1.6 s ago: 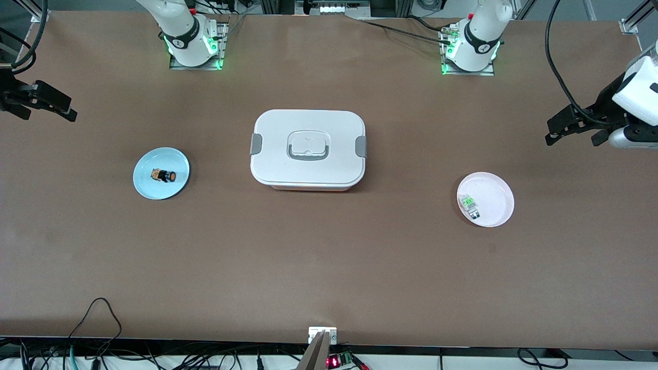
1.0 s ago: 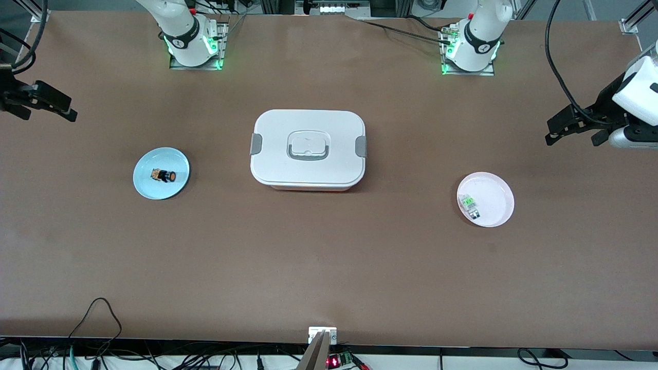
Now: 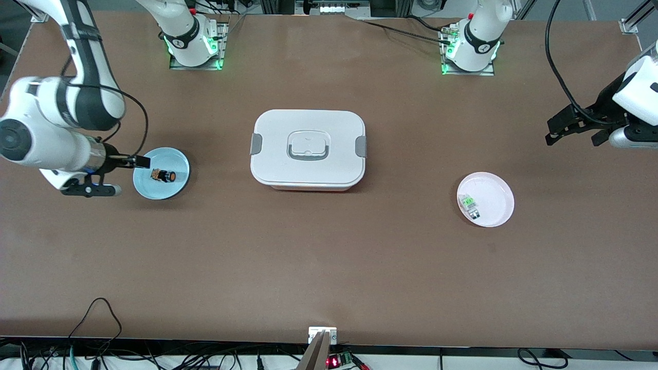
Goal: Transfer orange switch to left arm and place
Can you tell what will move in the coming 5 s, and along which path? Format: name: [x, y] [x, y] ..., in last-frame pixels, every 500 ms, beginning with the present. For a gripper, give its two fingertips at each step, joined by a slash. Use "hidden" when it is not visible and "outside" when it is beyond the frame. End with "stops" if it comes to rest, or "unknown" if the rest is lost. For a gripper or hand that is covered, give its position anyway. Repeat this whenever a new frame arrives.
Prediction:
orange and black switch: [163, 176] [163, 176] [163, 176] [159, 178] [155, 179] [168, 181] [188, 182] [228, 157] [276, 119] [318, 102] [319, 101]
robot's left gripper: [548, 142]/[591, 142] [549, 142]/[592, 142] [547, 141]/[590, 142] [549, 138]/[591, 138] [556, 134]/[598, 134] [531, 132]/[571, 135] [473, 119]/[505, 129] [433, 100]/[451, 113] [413, 111]/[414, 110] [358, 120]/[359, 109] [339, 119]/[340, 107]
robot's right gripper: [116, 164]/[146, 165] [138, 173]/[165, 173] [147, 173]/[173, 173] [153, 174]/[172, 174] [147, 181]/[167, 179] [151, 187]/[173, 180] [180, 187]/[200, 172] [221, 167]/[235, 142] [273, 134]/[286, 102] [311, 119]/[325, 85] [311, 120]/[326, 85]

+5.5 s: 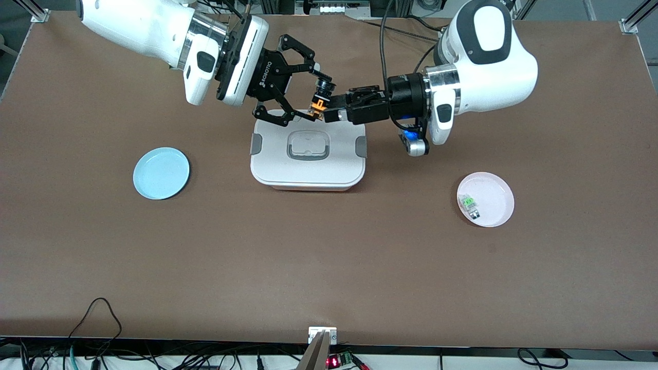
orange and black switch: [322, 99] [322, 99] [334, 106] [348, 114] [371, 124] [414, 140] [459, 162] [484, 187] [487, 197] stops
robot's left gripper: [324, 116]/[325, 104] [315, 112]/[317, 103] [313, 110]/[315, 105] [323, 115]/[324, 109] [362, 135]/[365, 130] [404, 148]/[411, 145] [460, 166]/[471, 165] [478, 191]/[490, 191] [482, 203]/[493, 202] [484, 200]/[506, 199] [508, 178]/[541, 177]
robot's right gripper: [315, 117]/[329, 82] [315, 117]/[329, 82] [315, 117]/[329, 82] [310, 120]/[329, 74] [269, 142]/[289, 102] [180, 169]/[206, 145] [136, 162]/[170, 152] [96, 153]/[133, 152] [85, 139]/[124, 140] [86, 139]/[124, 140] [79, 139]/[118, 139]

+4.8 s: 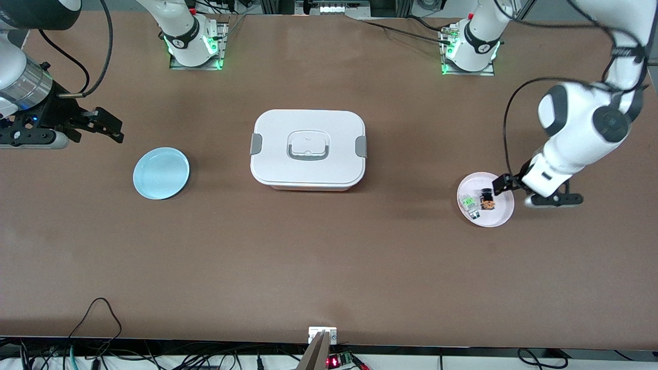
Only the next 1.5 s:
robot's left gripper: [496, 193]/[525, 192] [537, 140]/[575, 140] [552, 122]/[594, 125] [550, 122]/[592, 125]
robot's right gripper: [80, 139]/[119, 140] [74, 139]/[114, 139] [63, 134]/[105, 134] [64, 137]/[105, 136]

